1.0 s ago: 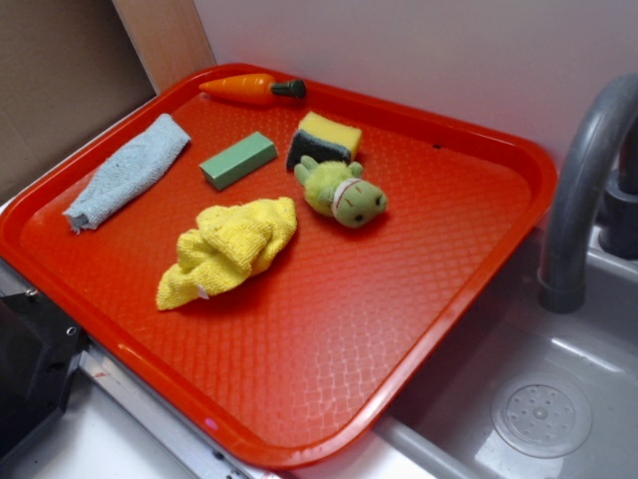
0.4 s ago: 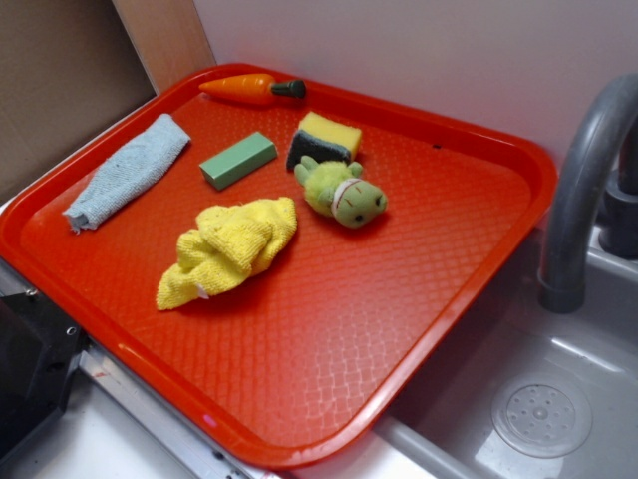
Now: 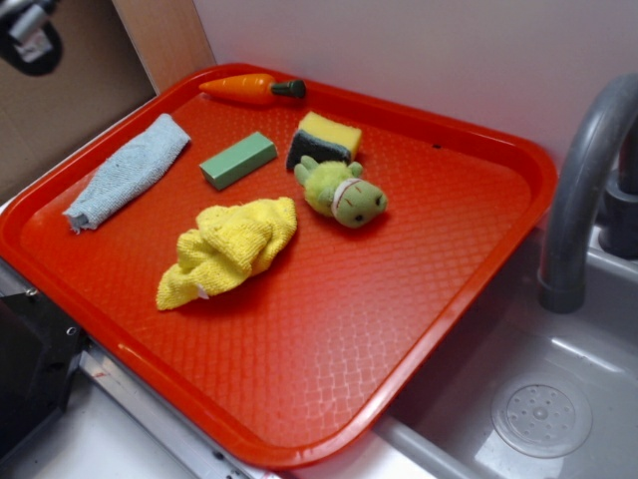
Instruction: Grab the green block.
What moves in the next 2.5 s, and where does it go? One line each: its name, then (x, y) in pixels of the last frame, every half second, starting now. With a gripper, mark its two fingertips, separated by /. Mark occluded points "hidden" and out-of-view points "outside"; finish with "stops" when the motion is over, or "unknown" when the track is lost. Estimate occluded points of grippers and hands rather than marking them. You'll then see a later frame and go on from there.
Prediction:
robot's right gripper: (9, 15)/(58, 40) (118, 47)/(155, 73) (171, 100)/(203, 118) (200, 125)/(235, 149) (214, 148)/(248, 173) (226, 157)/(251, 177)

